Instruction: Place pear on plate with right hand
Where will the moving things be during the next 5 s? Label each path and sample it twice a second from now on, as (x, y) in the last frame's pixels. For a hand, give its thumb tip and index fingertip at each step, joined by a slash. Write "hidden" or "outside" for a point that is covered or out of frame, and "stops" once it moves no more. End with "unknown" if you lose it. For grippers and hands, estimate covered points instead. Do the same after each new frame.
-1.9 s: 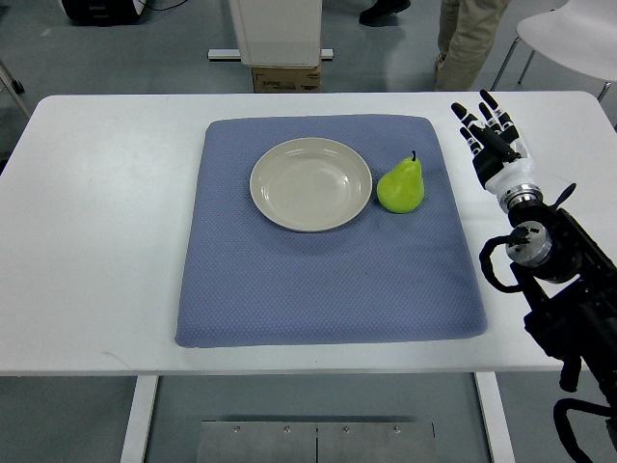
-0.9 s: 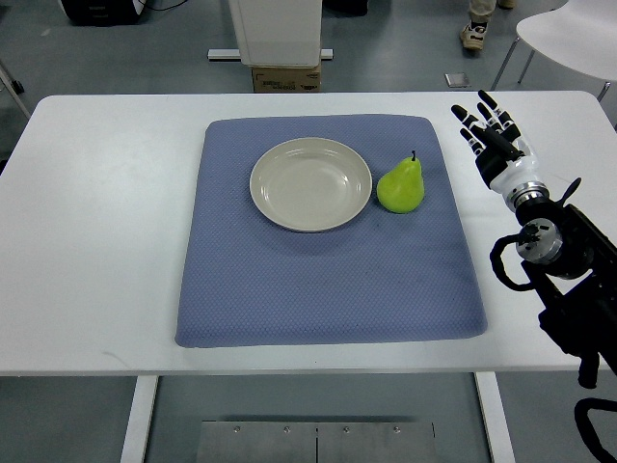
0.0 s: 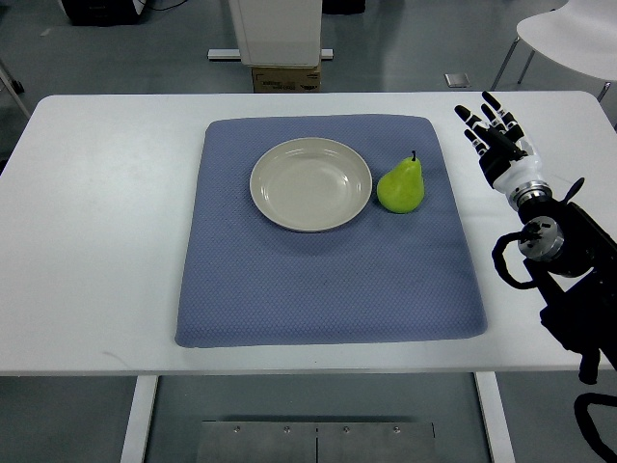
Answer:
green pear: (401, 187) (401, 187) (401, 187) (401, 187) (401, 187) (401, 187) (401, 187) (401, 187) (401, 186) (405, 180) (402, 164)
black and white robot hand: (457, 107)/(484, 93) (439, 106)/(466, 87) (418, 110)/(445, 84) (394, 129)/(420, 90) (388, 144)/(412, 98) (378, 167)/(400, 117) (378, 177)/(400, 126) (372, 191)/(392, 138) (371, 206)/(391, 155) (377, 196)/(398, 152) (375, 178)/(396, 138)

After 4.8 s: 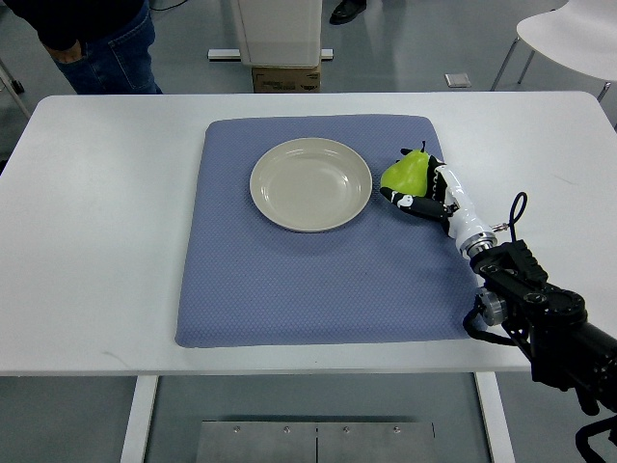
green pear: (407, 176) (394, 148) (382, 120) (369, 92) (351, 104) (337, 122) (335, 146) (338, 163) (341, 170) (342, 167) (345, 167)
black and white robot hand: (381, 190)/(402, 150) (368, 163)/(389, 121) (355, 135)/(376, 92) (342, 108)/(362, 64) (326, 123)/(340, 77) (315, 142)/(323, 96) (314, 165)/(320, 119) (317, 181)/(323, 136) (319, 188)/(326, 144) (320, 184)/(327, 141) (322, 182)/(330, 136)

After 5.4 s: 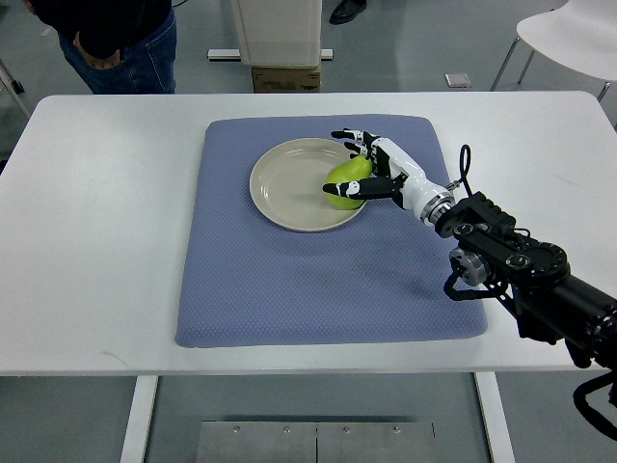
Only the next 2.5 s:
black and white robot hand: (323, 188)/(332, 134) (322, 184)/(331, 129) (335, 178)/(344, 123) (365, 169)/(375, 116) (414, 134)/(439, 95) (447, 104)/(475, 84)

